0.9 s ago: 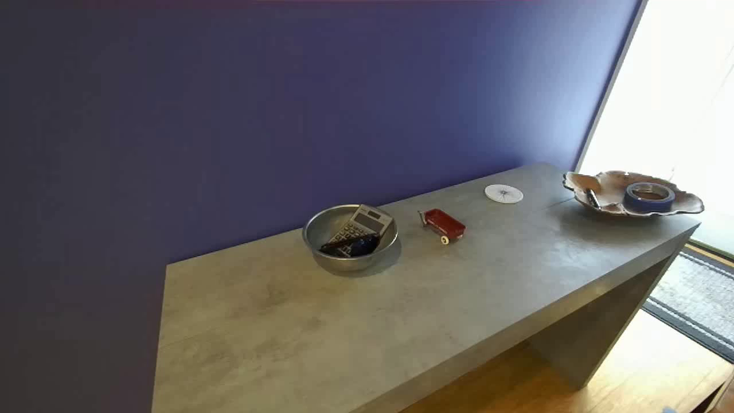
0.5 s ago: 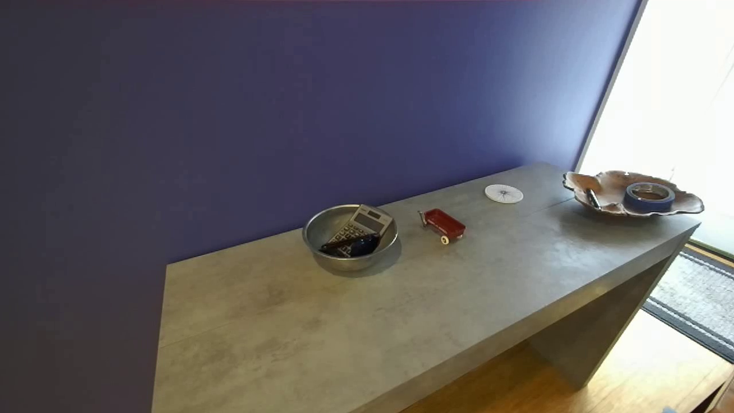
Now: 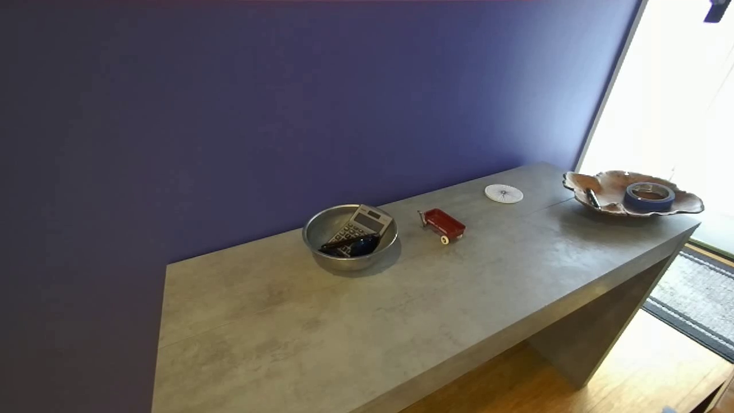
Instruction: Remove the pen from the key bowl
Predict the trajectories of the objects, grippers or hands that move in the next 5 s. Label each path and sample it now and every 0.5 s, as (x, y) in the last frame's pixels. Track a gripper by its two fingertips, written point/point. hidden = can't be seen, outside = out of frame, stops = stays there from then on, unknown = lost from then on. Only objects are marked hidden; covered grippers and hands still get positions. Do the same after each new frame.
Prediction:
black pen: (593, 198) (593, 198) (593, 198) (593, 198) (593, 198) (593, 198) (593, 199) (592, 200) (591, 200) (573, 174) (552, 194)
gripper: outside/(710, 22) outside/(701, 57) (730, 73)/(673, 73) (670, 149)/(622, 150) (643, 176)/(601, 175) (619, 180)/(581, 173) (606, 193)/(576, 184) (597, 196)/(586, 192) (586, 194)/(582, 193) (567, 164)/(563, 162) (521, 177)/(518, 177)

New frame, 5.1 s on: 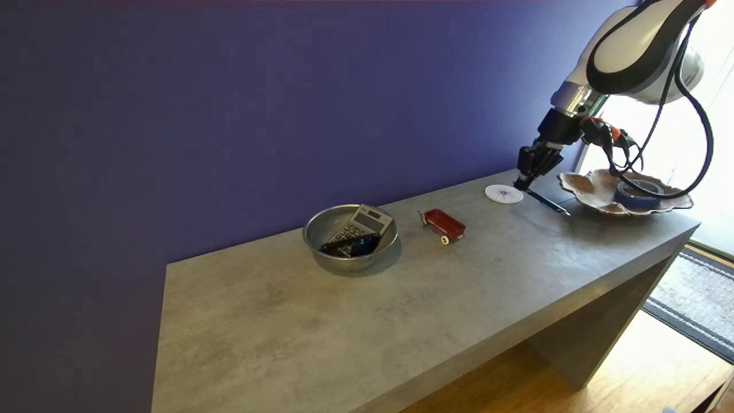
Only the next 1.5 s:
black pen: (546, 201) (546, 208) (526, 218) (499, 231)
gripper: (520, 189)/(517, 189) (518, 197)/(515, 198) (496, 208)/(494, 209) (474, 221)/(471, 221)

